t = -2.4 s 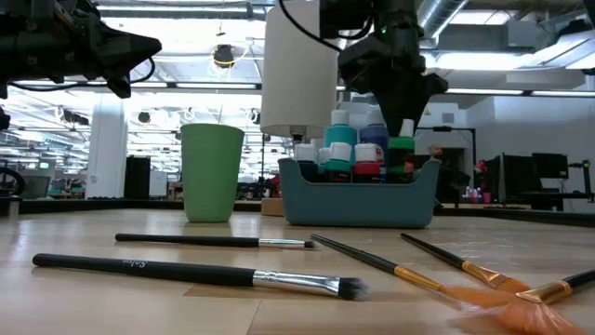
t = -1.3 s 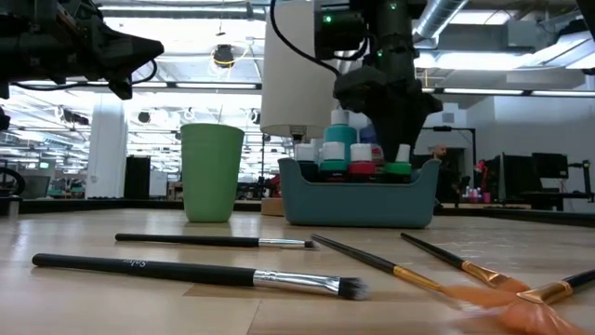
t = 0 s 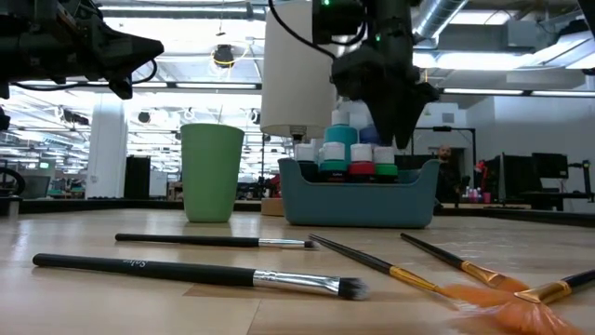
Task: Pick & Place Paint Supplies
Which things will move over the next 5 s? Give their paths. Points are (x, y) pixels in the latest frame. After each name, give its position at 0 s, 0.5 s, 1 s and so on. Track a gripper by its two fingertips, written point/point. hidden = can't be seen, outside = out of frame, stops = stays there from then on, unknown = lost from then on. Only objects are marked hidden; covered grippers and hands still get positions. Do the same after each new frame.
blue paint bottle: hidden hidden hidden hidden hidden hidden hidden hidden hidden (421, 145) (407, 164)
robot's right gripper: (386, 145)/(399, 148) (490, 84)/(501, 87) outside outside outside outside outside (546, 41)/(561, 51) (423, 71)/(433, 78) (424, 107)/(432, 111) (407, 145)/(415, 146)

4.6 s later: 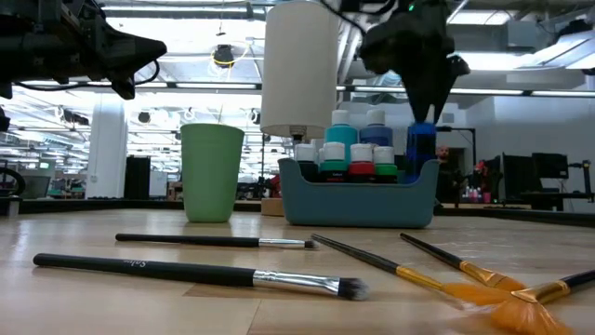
blue paint bottle: (421, 145) (402, 170) (398, 177) (395, 181) (391, 184) stops
thin brush with gold ferrule: (390, 267) (377, 267) (377, 267) (376, 267) (375, 267) (370, 267) stops
robot's right gripper: (421, 122)/(429, 125) (400, 148)/(409, 150) (395, 154)/(404, 156) (390, 155)/(399, 156) (390, 165)/(399, 166) (387, 162)/(398, 163) (404, 154)/(417, 155) (420, 24)/(427, 40) (461, 20)/(464, 34) (468, 47)/(462, 61) (483, 62)/(476, 70)

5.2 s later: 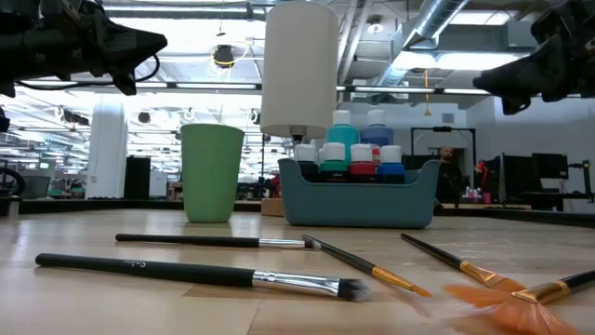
small black brush with silver ferrule: (216, 241) (216, 241) (216, 241) (216, 241) (216, 241) (216, 241) (216, 241) (216, 241) (216, 241) (215, 241) (215, 205)
robot's left gripper: (166, 41)/(166, 41) (165, 37)/(165, 37) (164, 14)/(164, 13) outside (278, 59)/(274, 41) (292, 99)/(290, 82) (296, 126)/(296, 111) (315, 181)/(313, 173) (316, 214)/(313, 214) (312, 242)/(311, 247) (310, 252)/(310, 252)

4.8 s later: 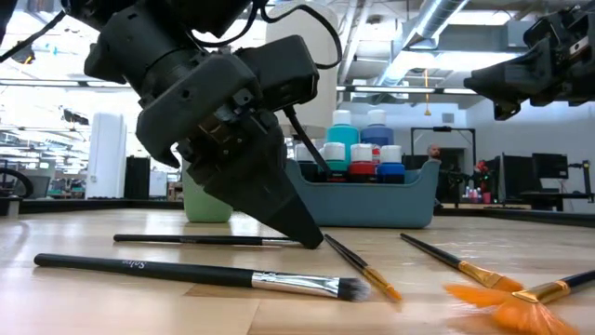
small black brush with silver ferrule: (215, 240) (217, 153) (218, 67) (211, 22) (206, 42) (221, 73) (231, 98) (235, 107) (227, 140) hidden hidden
robot's left gripper: (310, 251)/(310, 251) (319, 208)/(319, 208) (330, 24)/(330, 24) outside outside (242, 24)/(242, 24) (254, 59)/(254, 59) (257, 74)/(257, 74) (256, 80)/(257, 79) (250, 51)/(252, 44) (275, 2)/outside

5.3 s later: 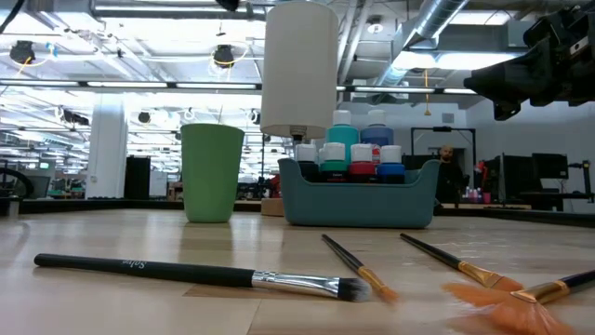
large black brush with silver ferrule: (201, 274) (201, 274) (201, 274) (201, 274) (201, 274) (201, 274) (200, 273) (189, 260) (189, 175) (203, 48) (196, 25)
robot's left gripper: outside outside (364, 56)/(353, 32) (400, 100)/(401, 78) (377, 221)/(378, 224) (353, 241)/(351, 252) (348, 282)/(347, 299) (336, 298)/(336, 298) (351, 128)/(351, 128) outside outside

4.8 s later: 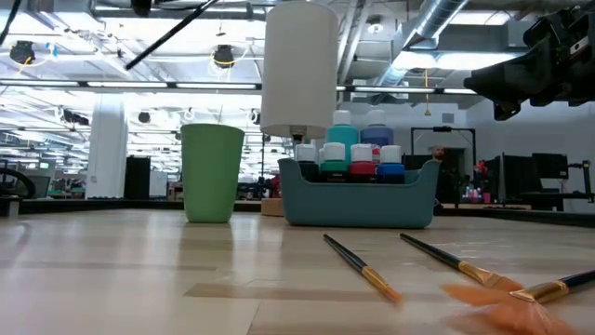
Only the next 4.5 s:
large black brush with silver ferrule: (191, 19) (204, 35) (233, 64) hidden hidden hidden hidden hidden hidden hidden
robot's left gripper: outside outside (254, 22)/(254, 22) (267, 64)/(267, 64) (268, 79)/(269, 78) (269, 50)/(272, 41) outside (361, 21)/outside (405, 81)/(385, 63) (418, 172)/(390, 176)

